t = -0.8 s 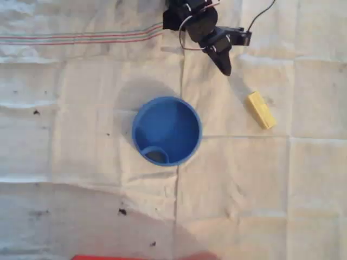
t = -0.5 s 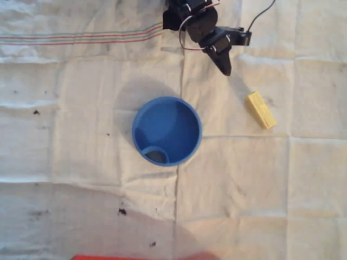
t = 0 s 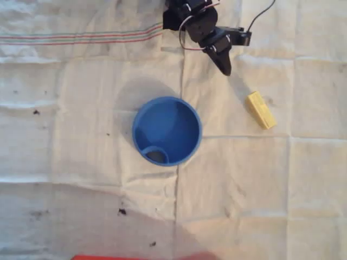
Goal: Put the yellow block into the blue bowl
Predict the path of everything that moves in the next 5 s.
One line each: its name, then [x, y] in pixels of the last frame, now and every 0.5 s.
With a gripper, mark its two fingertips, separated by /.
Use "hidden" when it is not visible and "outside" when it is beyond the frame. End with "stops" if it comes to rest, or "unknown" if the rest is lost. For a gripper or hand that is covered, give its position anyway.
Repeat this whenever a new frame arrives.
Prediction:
gripper: [226, 76]/[226, 76] [226, 76]/[226, 76] [229, 76]/[229, 76] [247, 96]/[247, 96] [264, 110]/[264, 110] [259, 102]/[280, 91] [253, 104]/[276, 92] [249, 111]/[272, 100] [246, 111]/[269, 100] [244, 108]/[266, 98] [250, 104]/[253, 102]

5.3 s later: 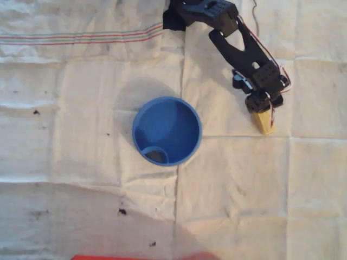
yellow block: [263, 115] [259, 125] [225, 126] [191, 128] [180, 127] [175, 126] [172, 125] stops
gripper: [256, 107]/[260, 106] [251, 114]/[256, 114] [208, 130]/[212, 131] [189, 116]/[193, 118] [171, 114]/[174, 117] [171, 115]/[177, 119] [171, 115]/[175, 118] [182, 106]/[182, 106] [219, 64]/[219, 64] [215, 60]/[215, 60] [213, 64]/[213, 64]

